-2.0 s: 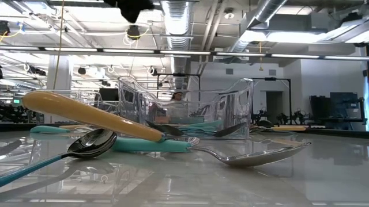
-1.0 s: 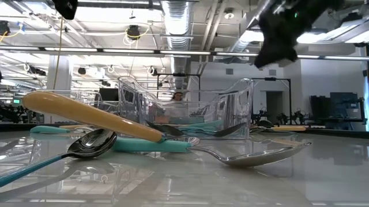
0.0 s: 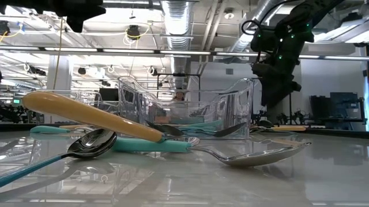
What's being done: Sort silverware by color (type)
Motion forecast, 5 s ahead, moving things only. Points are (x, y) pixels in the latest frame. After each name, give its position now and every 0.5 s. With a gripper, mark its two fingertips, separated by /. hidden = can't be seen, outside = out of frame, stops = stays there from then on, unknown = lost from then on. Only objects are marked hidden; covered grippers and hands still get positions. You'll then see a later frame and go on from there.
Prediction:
yellow-handled spoon: (278, 128) (278, 128) (278, 128) (278, 128) (278, 128) (278, 128) (278, 123) (277, 119) (253, 87) (211, 41) (161, 18)
robot's left gripper: (106, 9)/(103, 3) (105, 18)/(99, 9) (100, 15)/(90, 3) (98, 16)/(87, 4) (97, 10)/outside (96, 9)/outside (96, 9)/outside (96, 10)/outside (95, 14)/(82, 2) (109, 14)/(99, 2) (126, 15)/(118, 3)
robot's right gripper: (262, 106)/(269, 108) (264, 105)/(274, 108) (264, 106)/(274, 107) (267, 107)/(277, 107) (271, 108)/(280, 108) (276, 119)/(285, 118) (284, 133)/(293, 130) (285, 133)/(288, 133) (262, 98)/(263, 98) (202, 39)/(202, 40) (142, 13)/(143, 15)

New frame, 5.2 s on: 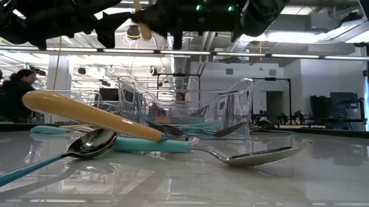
yellow-handled spoon: (141, 14) (137, 22) (140, 25) (140, 24) (135, 31) (103, 71) (77, 115) (72, 124) stops
robot's left gripper: (129, 12)/outside (139, 18)/(133, 7) (141, 22)/(139, 14) (142, 13)/(142, 12) (141, 28)/(141, 27) (105, 72)/(105, 72) (85, 91)/(89, 91) (90, 81)/(96, 79) (102, 48)/(101, 35) (105, 49)/(105, 41) (109, 56)/(111, 52)
robot's right gripper: (131, 17)/(132, 20) (130, 29)/(131, 31) (132, 33)/(133, 35) (132, 31)/(133, 34) (144, 36)/(152, 46) (171, 34)/(177, 43) (192, 32)/(197, 42) (189, 27)/(194, 41) (160, 2)/(167, 25) outside/(154, 23) outside/(151, 9)

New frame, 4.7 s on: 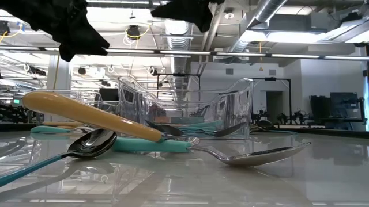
yellow-handled spoon: (107, 121) (107, 121) (107, 121) (107, 121) (107, 121) (107, 121) (107, 121) (101, 107) (112, 62) (136, 24) (122, 22)
robot's left gripper: (107, 53)/(109, 48) (109, 54)/(112, 51) (112, 46)/(112, 46) (95, 5)/(94, 4) (90, 2)/(89, 2) (89, 2)/(89, 1) (89, 2)/(89, 2) (89, 2)/(88, 2) (97, 13)/(96, 12) (98, 26)/(98, 25) (90, 22)/(89, 19)
robot's right gripper: outside/(152, 14) outside/(151, 10) outside/(153, 14) outside/(140, 25) (128, 73)/(107, 73) (146, 123)/(116, 104) (149, 166)/(117, 137) (134, 154)/(123, 143) (120, 83)/(115, 80) (146, 34)/(142, 33) (122, 34)/(120, 31)

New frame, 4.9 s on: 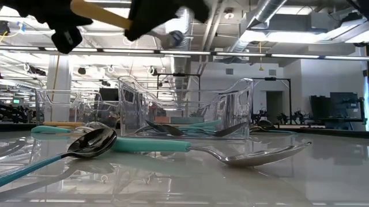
yellow-handled spoon: (126, 24) (107, 17) (102, 12) (103, 9) (105, 6) (98, 46) (90, 81) (82, 99) (91, 122) stops
robot's left gripper: (93, 24)/(92, 23) (94, 18)/outside (97, 25)/outside (94, 11)/outside (100, 12)/(100, 11) (110, 52)/(111, 51) (82, 86)/(83, 86) (70, 95)/(73, 94) (73, 91)/(81, 89) (96, 48)/(99, 39) (101, 30)/(98, 20)
robot's right gripper: (131, 39)/(129, 36) (112, 28)/(111, 24) (107, 22)/(105, 18) (106, 21)/(105, 17) (106, 21)/(102, 12) (130, 25)/(123, 9) (200, 38)/(195, 34) (205, 49)/(198, 44) (203, 43)/(196, 38) (171, 9)/(167, 19) (172, 2)/(176, 28)

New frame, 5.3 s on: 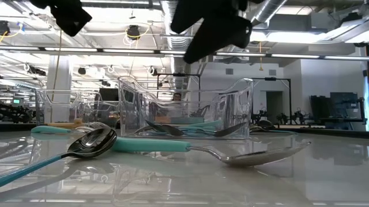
mint-handled spoon: (210, 151) (210, 151) (207, 149) (200, 70) (187, 20) (186, 64) (189, 97) (188, 117) (188, 120) stops
robot's left gripper: (92, 22)/(84, 11) (91, 22)/(81, 12) (91, 25)/(81, 16) (90, 26)/(81, 17) (101, 33)/(96, 28) (104, 35)/(103, 31) (103, 39)/(104, 33) (102, 40)/(102, 35) (94, 47)/(93, 42) (91, 49)/(88, 44) (91, 48)/(87, 43)
robot's right gripper: (175, 31)/(187, 61) (143, 123)/(167, 125) (176, 171)/(184, 165) (189, 73)/(192, 73) (184, 14)/(185, 15) (181, 67)/(181, 67) (194, 100)/(194, 99) (194, 102)/(194, 99) (198, 81)/(197, 80) (252, 71)/(250, 75) (326, 68)/(332, 75)

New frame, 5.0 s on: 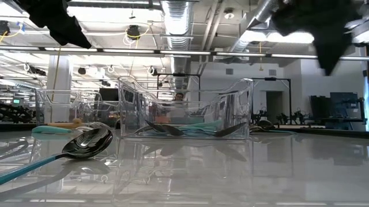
mint-handled utensil: hidden hidden hidden hidden hidden (339, 48) (274, 52) (209, 55) (183, 84) (183, 110) (183, 119)
robot's left gripper: (91, 48)/(87, 43) (91, 47)/(87, 43) (90, 47)/(85, 43) (90, 47)/(84, 43) (90, 47)/(84, 43) (90, 46)/(84, 42) (93, 16)/(85, 8) (89, 9)/outside (89, 9)/outside (88, 13)/(80, 4) (87, 16)/(79, 8)
robot's right gripper: (326, 68)/(332, 75) outside outside outside outside (310, 49)/(313, 52) (213, 21)/(215, 25) (174, 46)/(176, 48) (177, 88)/(177, 88) (177, 105)/(178, 105) (176, 104)/(178, 102)

